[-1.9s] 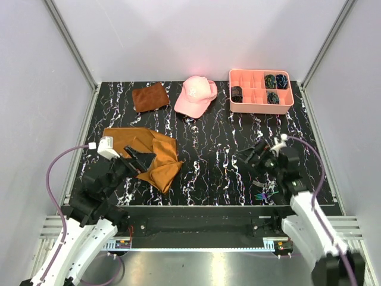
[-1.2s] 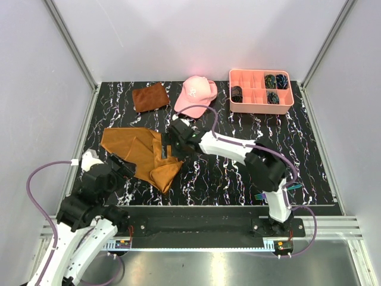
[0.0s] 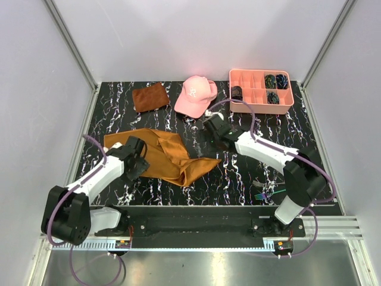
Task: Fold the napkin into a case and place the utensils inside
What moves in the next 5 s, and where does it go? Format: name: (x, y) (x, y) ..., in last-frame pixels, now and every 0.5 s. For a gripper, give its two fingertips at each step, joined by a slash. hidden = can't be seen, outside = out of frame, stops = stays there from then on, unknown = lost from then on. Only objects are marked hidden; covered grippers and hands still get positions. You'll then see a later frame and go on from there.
orange cloth napkin: (160, 155) (160, 155) (160, 155) (169, 158) (186, 163) (183, 157) (179, 151) (176, 145) (177, 148) (178, 151) (178, 152)
robot's left gripper: (133, 181)/(144, 171) (130, 181)/(137, 172) (135, 168)/(135, 168) (132, 168)/(132, 168) (143, 173)/(156, 164) (149, 163)/(163, 158) (156, 158)/(159, 157) (132, 144)/(132, 144) (131, 176)/(131, 176) (129, 171)/(139, 162) (169, 152)/(177, 148)
robot's right gripper: (199, 152)/(218, 150) (176, 146)/(193, 142) (160, 143)/(176, 135) (191, 149)/(195, 147) (212, 151)/(231, 148) (208, 150)/(224, 149) (212, 153)/(221, 152) (212, 122)/(212, 122) (228, 109)/(231, 109) (231, 129)/(250, 134) (233, 164)/(243, 166)

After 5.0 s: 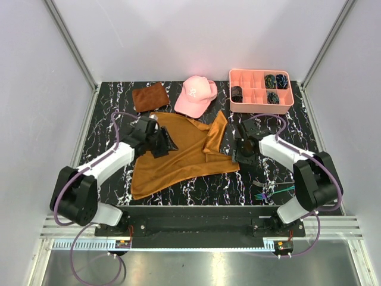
orange cloth napkin: (178, 152) (178, 152) (178, 153) (190, 148) (190, 148) (190, 148) (190, 148) (190, 148) (185, 145) (177, 142) (149, 159)
robot's left gripper: (169, 152)/(177, 148) (163, 158)/(172, 154) (155, 165)/(166, 159) (166, 149)/(175, 145) (147, 183)/(157, 178) (143, 194)/(148, 190) (143, 198)/(150, 194) (148, 195)/(152, 192) (152, 189)/(152, 189) (122, 131)/(122, 131) (74, 120)/(74, 120)
robot's right gripper: (233, 164)/(243, 166) (234, 167)/(242, 168) (240, 168)/(240, 168) (252, 161)/(252, 161) (251, 161)/(251, 161) (251, 161)/(251, 161) (250, 161)/(250, 161) (250, 161)/(250, 161) (250, 160)/(250, 160) (242, 128)/(242, 128) (269, 134)/(269, 134)

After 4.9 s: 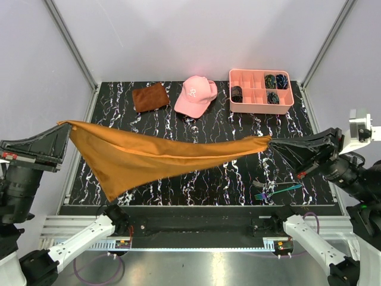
orange cloth napkin: (143, 156) (183, 172) (185, 175) (185, 171) (184, 170) (182, 169) (182, 165) (183, 161) (183, 156) stops
robot's left gripper: (73, 119)/(73, 119) (119, 110)/(119, 110) (139, 132)/(139, 132) (133, 129)/(142, 123) (148, 144)/(154, 141) (135, 112)/(142, 106) (150, 145)/(159, 140) (158, 146)/(166, 141) (145, 150)/(155, 142) (128, 178)/(137, 167) (127, 179)/(135, 169)
robot's right gripper: (269, 135)/(269, 135) (247, 107)/(247, 107) (233, 125)/(234, 125) (228, 120)/(245, 123) (218, 142)/(229, 144) (218, 145)/(228, 146) (214, 153)/(226, 154) (215, 138)/(227, 139) (216, 132)/(235, 133) (222, 183)/(240, 188) (233, 194)/(241, 199)

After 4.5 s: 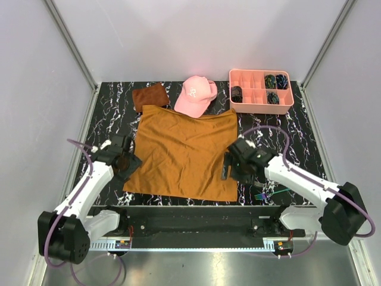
orange cloth napkin: (184, 155) (184, 155) (184, 155) (184, 155) (186, 154) (188, 153) (189, 154) (189, 154) (189, 153) (189, 145) (170, 140)
robot's left gripper: (129, 177)/(139, 166) (127, 179)/(135, 169) (125, 176)/(133, 165) (122, 173)/(131, 162) (122, 175)/(131, 164) (132, 189)/(138, 184) (137, 203)/(144, 198) (138, 203)/(145, 198) (143, 199)/(144, 198) (145, 155)/(145, 155) (92, 122)/(92, 122)
robot's right gripper: (222, 178)/(240, 182) (233, 194)/(241, 199) (233, 196)/(240, 201) (232, 197)/(238, 201) (235, 196)/(235, 196) (246, 174)/(246, 174) (246, 173)/(246, 173) (246, 173)/(246, 173) (246, 173)/(246, 173) (244, 154)/(244, 154) (271, 138)/(271, 138)

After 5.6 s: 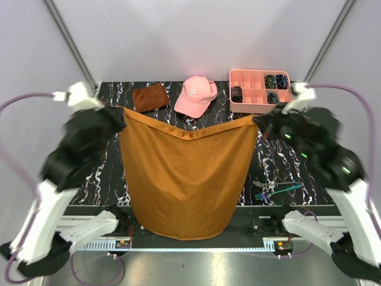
orange cloth napkin: (186, 175) (187, 169) (187, 164) (186, 161) (185, 158) (185, 164) stops
robot's left gripper: (122, 108)/(122, 108) (136, 114)/(136, 114) (140, 108)/(140, 108) (137, 100)/(137, 100) (129, 134)/(129, 134) (130, 172)/(130, 172) (128, 170)/(128, 170) (130, 180)/(130, 180) (130, 181)/(130, 181) (128, 179)/(128, 179) (129, 184)/(129, 184)
robot's right gripper: (254, 116)/(254, 116) (239, 111)/(239, 111) (230, 105)/(230, 105) (230, 102)/(230, 102) (237, 136)/(237, 136) (240, 167)/(240, 167) (238, 173)/(238, 173) (238, 178)/(239, 178) (238, 181)/(238, 181) stops

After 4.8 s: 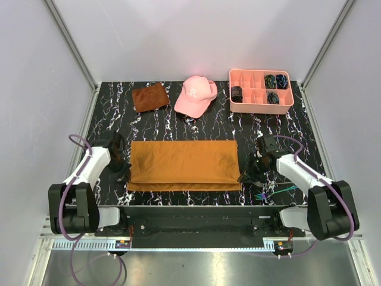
robot's left gripper: (128, 181)/(128, 181) (129, 185)/(129, 185) (124, 189)/(133, 179) (133, 179)/(133, 179) (133, 180)/(133, 180) (144, 151)/(144, 150) (144, 144)/(144, 144) (140, 142)/(142, 141) (161, 153)/(163, 152) (162, 154)/(165, 153) (163, 156)/(165, 155)
robot's right gripper: (239, 181)/(239, 181) (237, 182)/(238, 183) (237, 181)/(242, 183) (234, 173)/(240, 176) (238, 178)/(240, 180) (235, 182)/(238, 185) (228, 143)/(234, 146) (227, 140)/(238, 144) (228, 163)/(241, 164) (231, 165)/(239, 166) (232, 164)/(235, 164)

